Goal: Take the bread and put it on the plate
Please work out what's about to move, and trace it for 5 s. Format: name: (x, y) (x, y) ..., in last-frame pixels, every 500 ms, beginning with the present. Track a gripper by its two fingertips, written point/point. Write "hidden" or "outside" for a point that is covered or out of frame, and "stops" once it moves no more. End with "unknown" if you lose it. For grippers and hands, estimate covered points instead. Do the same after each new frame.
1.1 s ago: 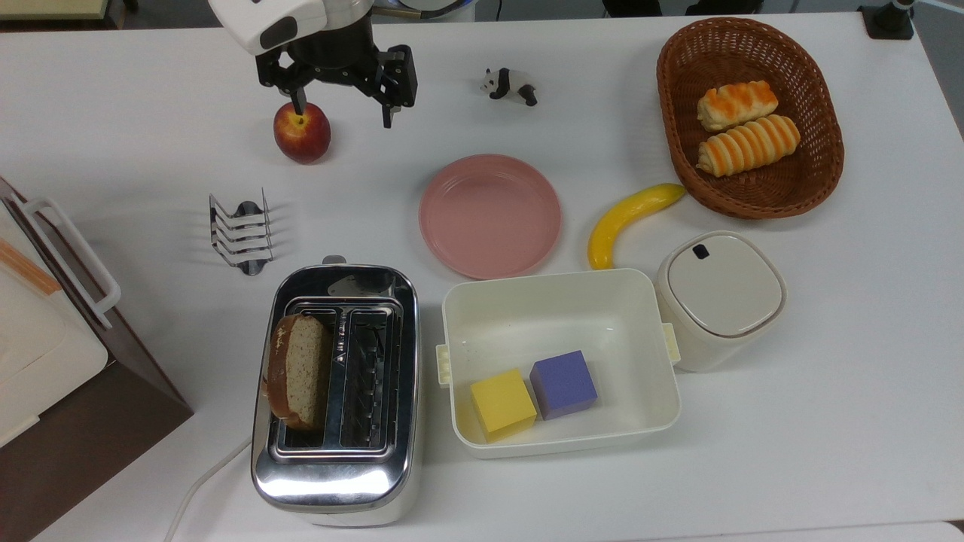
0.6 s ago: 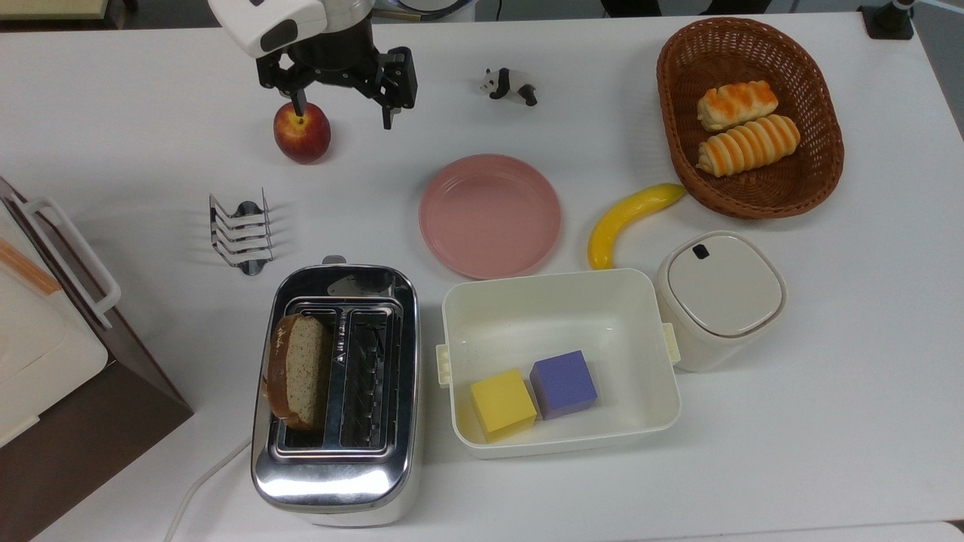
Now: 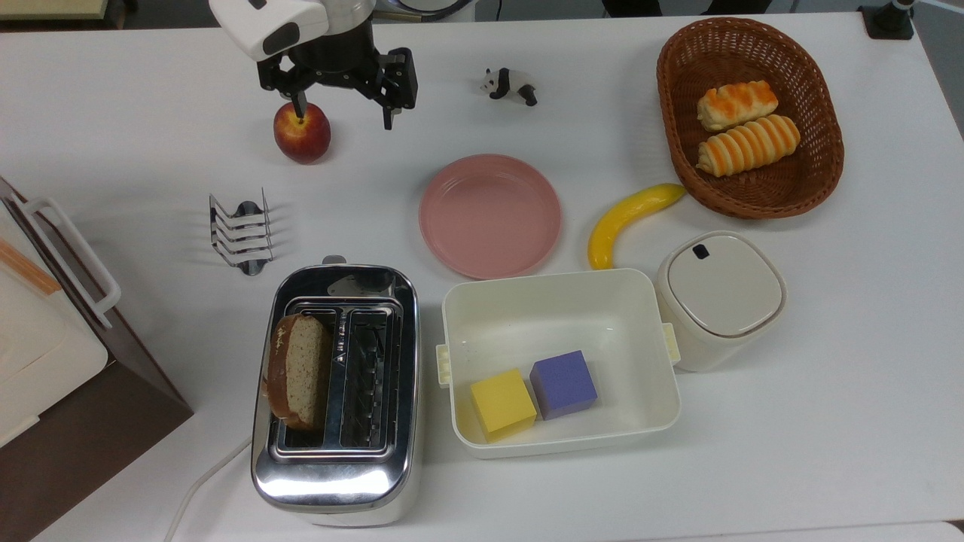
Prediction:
slice of brown bread: (304, 370) (304, 370) (304, 370) (304, 370) (304, 370) (304, 370) (304, 370) (301, 372) (291, 361) (319, 290) (432, 213)
gripper: (306, 112)/(385, 123) (306, 113)/(386, 122) (305, 114)/(386, 122) (302, 123)/(384, 131) (295, 140)/(380, 148) (271, 239)/(359, 254) (241, 311)/(325, 329) (271, 344)/(313, 355) (267, 336)/(280, 340) (298, 239)/(309, 241) (427, 184)/(436, 184)

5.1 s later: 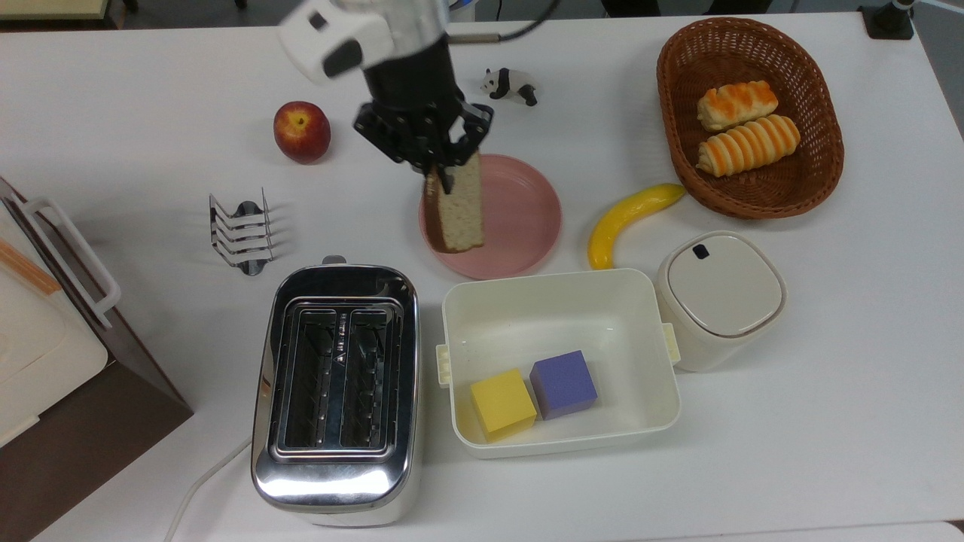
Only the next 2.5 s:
slice of brown bread: (453, 199) (502, 208) (514, 221) (496, 231) (480, 230) (480, 230)
gripper: (438, 187)/(447, 188) (488, 202)/(496, 202) (505, 210)/(514, 211) (456, 207)/(518, 212) (400, 194)/(472, 198) (357, 125)/(434, 132)

